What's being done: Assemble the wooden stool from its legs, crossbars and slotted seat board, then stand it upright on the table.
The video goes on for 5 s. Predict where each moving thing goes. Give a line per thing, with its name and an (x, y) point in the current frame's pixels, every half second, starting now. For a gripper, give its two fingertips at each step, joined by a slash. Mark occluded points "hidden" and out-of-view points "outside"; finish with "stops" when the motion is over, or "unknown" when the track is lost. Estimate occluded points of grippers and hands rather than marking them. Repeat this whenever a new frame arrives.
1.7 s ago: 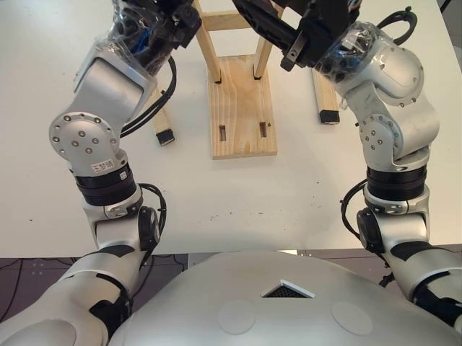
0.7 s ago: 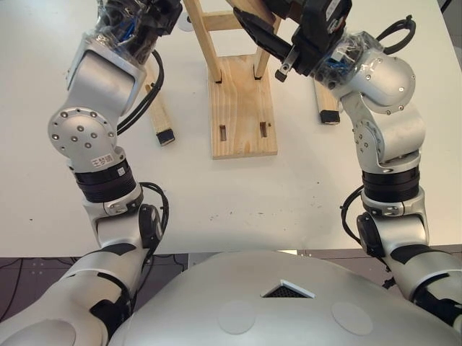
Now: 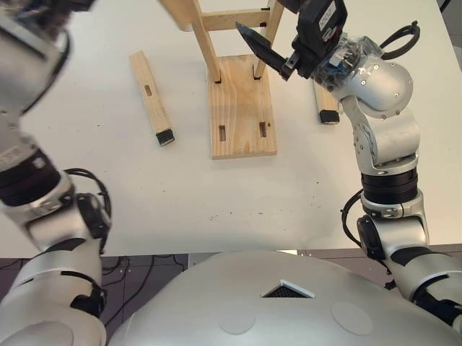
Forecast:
wooden crossbar: (174, 5) (139, 42) (119, 64) (128, 68) (134, 78) (119, 84) (145, 88) (151, 93) stops
wooden leg with black tip: (152, 97) (152, 97) (152, 97) (155, 98) (153, 105) (138, 114) (163, 116) stops
left gripper: outside outside (85, 34)/(94, 31) (100, 37)/(109, 34) (114, 46)/(124, 43) (100, 61)/(112, 57) (125, 66)/(140, 63) (141, 85)/(156, 83) (134, 80)/(150, 80) (77, 14)/(101, 14) (103, 13)/(114, 10)
right gripper: (235, 22)/(262, 0) (238, 36)/(262, 3) (239, 45)/(261, 7) (238, 51)/(258, 14) (236, 59)/(255, 22) (237, 63)/(256, 27) (237, 67)/(255, 29) (238, 67)/(255, 31) (238, 68)/(256, 32) (237, 70)/(254, 34) (237, 74)/(253, 39)

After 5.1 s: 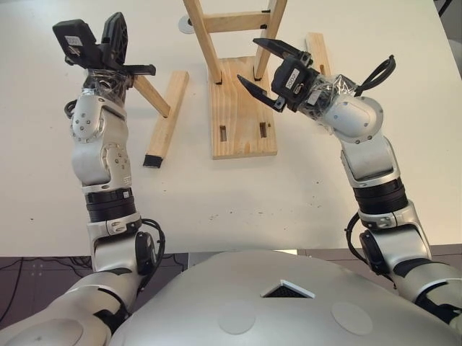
wooden crossbar: (148, 93) (147, 93) (147, 92) (123, 102) (107, 59) hidden hidden hidden hidden hidden hidden
wooden leg with black tip: (165, 118) (165, 118) (165, 118) (156, 103) (147, 60) (119, 18) (157, 1) (201, 2) (214, 3) (227, 3) (286, 22)
left gripper: (113, 16)/(121, 12) (134, 74)/(148, 75) (154, 132)/(175, 138) (147, 125)/(168, 129) (133, 96)/(152, 97) (107, 34)/(130, 33) (150, 0)/(179, 0) (187, 8)/(216, 12) (186, 21)/(213, 31) (185, 34)/(209, 51) (138, 34)/(163, 47)
right gripper: (237, 75)/(253, 40) (238, 78)/(254, 43) (239, 81)/(255, 47) (240, 77)/(257, 44) (245, 57)/(267, 25) (274, 20)/(299, 7) outside outside outside outside (304, 6)/(311, 3)

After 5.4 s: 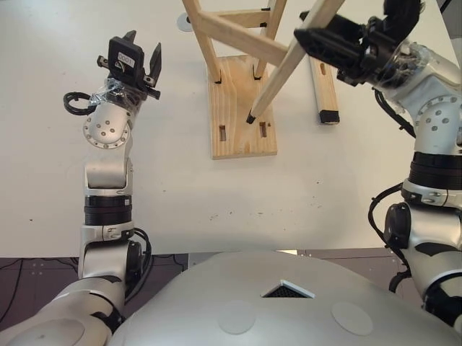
slotted wooden seat board: (242, 106) (242, 106) (242, 106) (240, 106) (232, 106) (228, 105) (237, 101) (247, 97) (243, 97) (237, 93) (237, 92)
wooden leg with black tip: (202, 34) (202, 34) (202, 34) (200, 34) (194, 33) (191, 32) (201, 29) (212, 27) (210, 26) (208, 23) (210, 22)
wooden leg with black tip: (270, 31) (270, 31) (270, 31) (267, 31) (260, 30) (257, 29) (265, 27) (275, 25) (272, 25) stops
wooden crossbar: (235, 20) (235, 20) (235, 20) (232, 20) (226, 20) (222, 19) (231, 16) (244, 12) (241, 11) (238, 7) (240, 4)
wooden crossbar: (242, 38) (247, 68) (251, 74) (255, 79) (256, 83) (249, 86) (248, 88) (253, 88) (244, 88) (234, 84) (233, 84)
wooden leg with black tip: (300, 45) (308, 62) (313, 69) (317, 78) (314, 84) (307, 84) (307, 78) (309, 75) (298, 76) (288, 72) (288, 72)
left gripper: (135, 30)/(160, 43) (140, 28)/(165, 40) (143, 30)/(168, 43) (144, 31)/(169, 43) (147, 36)/(172, 46) (154, 70)/(176, 78) (174, 109)/(193, 116) (197, 107)/(217, 114) (192, 107)/(211, 114) (173, 107)/(193, 112) (149, 103)/(169, 107)
right gripper: (294, 32)/(300, 14) (292, 65)/(297, 43) (298, 77)/(301, 53) (304, 89)/(305, 63) (306, 97)/(305, 71) (300, 98)/(298, 72) (299, 93)/(296, 66) (299, 92)/(298, 65) (287, 93)/(288, 67) (282, 90)/(287, 62) (301, 87)/(313, 64)

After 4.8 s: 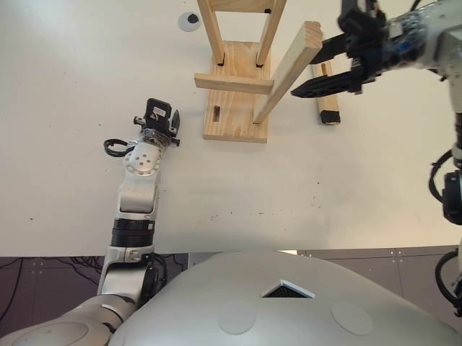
wooden leg with black tip: (323, 77) (323, 77) (323, 77) (328, 75) hidden hidden hidden (172, 4) (159, 17) (142, 35) (126, 52)
left gripper: (157, 105)/(178, 110) (136, 100)/(157, 103) (131, 93)/(154, 96) (133, 88)/(156, 91) outside outside outside outside outside outside (114, 17)/(121, 17)
right gripper: (291, 93)/(300, 61) (317, 77)/(332, 68) (308, 97)/(334, 90) (323, 99)/(343, 96) outside (307, 0)/(321, 0) (265, 25)/(277, 7) (250, 74)/(256, 24) (252, 71)/(258, 20) (258, 54)/(265, 10) (263, 37)/(273, 0)

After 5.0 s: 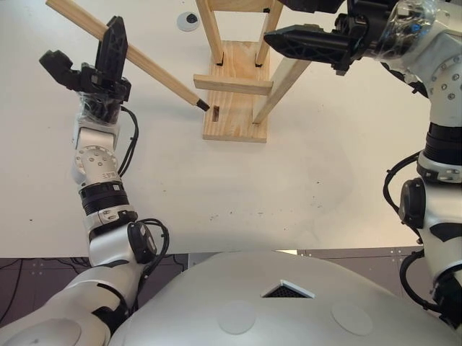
slotted wooden seat board: (237, 92) (242, 89) (247, 85) (252, 85) (258, 88) (260, 88) (256, 81) (249, 70) (241, 68) stops
wooden leg with black tip: (210, 22) (213, 20) (215, 18) (218, 18) (222, 21) (223, 22) (216, 19) (205, 15) (194, 16) stops
wooden leg with black tip: (271, 22) (273, 19) (275, 17) (278, 16) (281, 17) (282, 17) (272, 13) (257, 7) (248, 6) stops
wooden crossbar: (240, 4) (242, 2) (243, 1) (246, 1) (251, 2) (251, 2) hidden hidden hidden hidden hidden
wooden crossbar: (233, 84) (239, 81) (245, 78) (255, 77) (273, 80) (276, 80) (272, 67) (263, 49) (258, 45) stops
wooden leg with black tip: (288, 72) (294, 67) (299, 63) (310, 60) (328, 59) (331, 59) (323, 48) (309, 32) (302, 28) stops
wooden leg with black tip: (126, 52) (142, 64) (159, 77) (174, 78) (185, 62) (193, 79) (206, 67) (215, 49) (212, 44) stops
left gripper: (114, 17)/(121, 17) (135, 34)/(143, 39) (156, 52)/(165, 61) (174, 55)/(185, 69) (190, 37)/(202, 55) (203, 59)/(213, 81) (218, 50)/(228, 74) (227, 34)/(240, 59) (222, 27)/(236, 50) stops
right gripper: (263, 37)/(273, 0) (269, 23)/(280, 0) (275, 8)/(288, 0) (278, 0)/(292, 0) outside outside outside (318, 0)/(343, 0) outside outside outside

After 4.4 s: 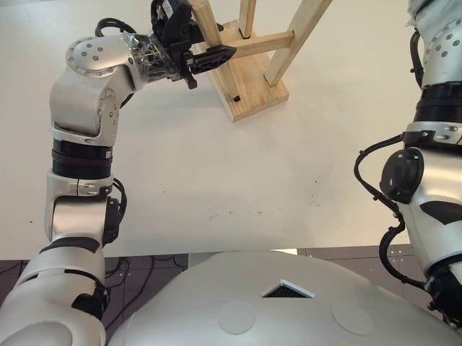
right gripper: outside outside outside (296, 0)/(321, 0) (295, 0)/(320, 0) (295, 0)/(319, 0) (291, 0)/(314, 0) (276, 0)/(299, 0) (261, 0)/(283, 0) (247, 12)/(267, 11) (238, 71)/(248, 66)

